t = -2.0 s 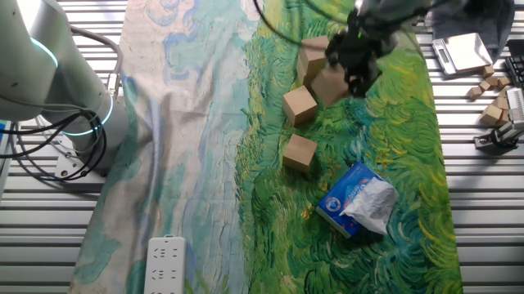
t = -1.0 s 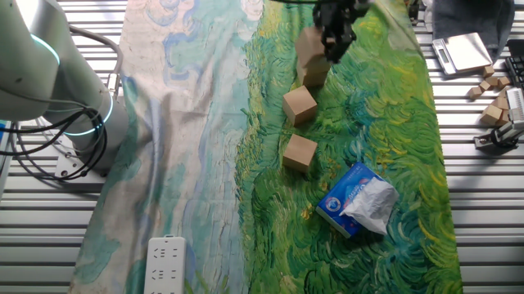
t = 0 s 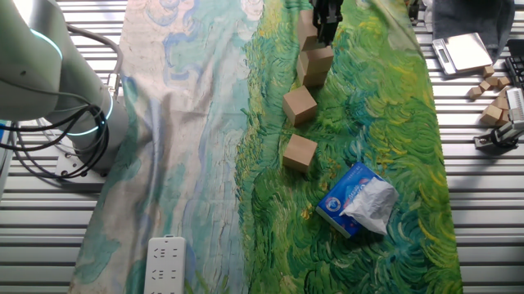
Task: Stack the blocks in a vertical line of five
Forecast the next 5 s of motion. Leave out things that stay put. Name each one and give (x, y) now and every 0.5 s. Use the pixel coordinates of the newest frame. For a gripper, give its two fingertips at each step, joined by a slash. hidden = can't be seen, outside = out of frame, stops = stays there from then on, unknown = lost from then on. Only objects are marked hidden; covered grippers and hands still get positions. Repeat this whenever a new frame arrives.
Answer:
wooden cube: (314, 30) (315, 31) (318, 35) (319, 37) stops
gripper: (317, 19)/(321, 42) (318, 21)/(324, 43) (321, 24)/(327, 46) (323, 27)/(329, 49) stops

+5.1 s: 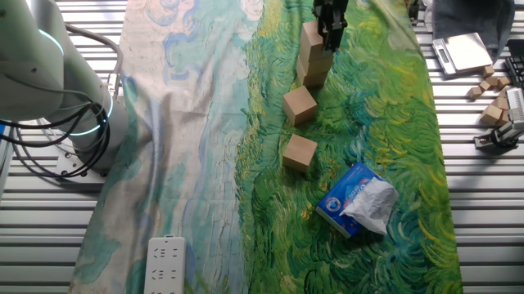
gripper: (320, 30)/(326, 52) (319, 25)/(328, 53) (316, 14)/(328, 48) (321, 22)/(332, 52) (331, 37)/(345, 67) (334, 69)/(351, 99) (320, 84)/(336, 114) (305, 87)/(319, 116) (296, 88)/(309, 116) (294, 87)/(306, 115) (292, 87)/(305, 114)

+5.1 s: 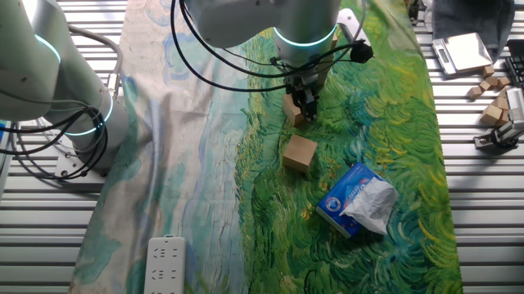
wooden cube: (300, 106) (300, 106) (301, 106) (307, 103) (314, 98) (321, 85) (324, 66) stops
gripper: (292, 87)/(305, 114) (293, 90)/(305, 113) (295, 91)/(304, 112) (301, 89)/(312, 109) (311, 81)/(324, 103) (321, 67)/(335, 89) (321, 48)/(335, 70) stops

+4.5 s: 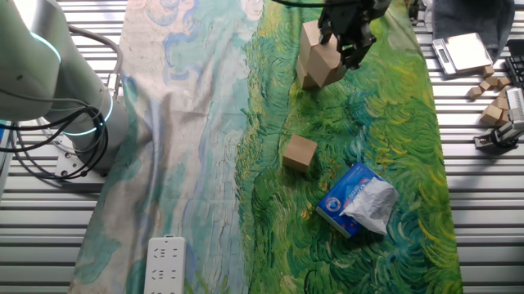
wooden cube: (327, 63) (327, 64) (327, 62) (328, 49) (326, 35) (324, 23) (320, 16) stops
gripper: (325, 47)/(339, 69) (322, 48)/(338, 69) (323, 48)/(339, 69) (324, 31)/(341, 53) (323, 18)/(339, 41) (322, 3)/(333, 28) outside/(329, 24) outside/(331, 21) (322, 1)/(332, 24) stops

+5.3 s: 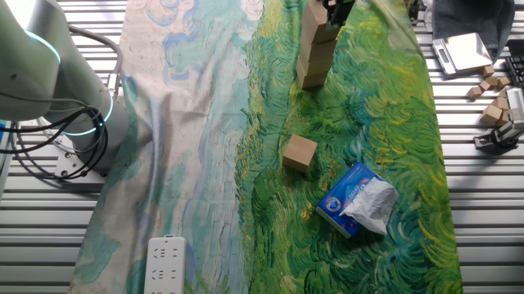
gripper: (319, 4)/(329, 27) (319, 4)/(328, 27) (319, 4)/(328, 27) (319, 4)/(328, 27) (317, 5)/(326, 28) (317, 5)/(327, 28) (317, 5)/(327, 28) (317, 5)/(327, 28) outside/(329, 30) outside/(330, 18) outside/(347, 32)

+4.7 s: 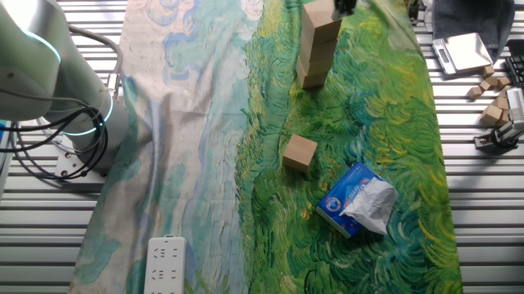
white power strip: (165, 268) (163, 280) hidden hidden hidden hidden hidden hidden hidden hidden hidden
gripper: outside/(338, 19) (329, 16)/(349, 48) (331, 37)/(353, 67) (330, 48)/(358, 74) (330, 51)/(359, 75) (327, 53)/(360, 73) (325, 56)/(361, 71) (325, 64)/(361, 80) (305, 92)/(338, 110) (291, 108)/(323, 124) (282, 113)/(315, 125)

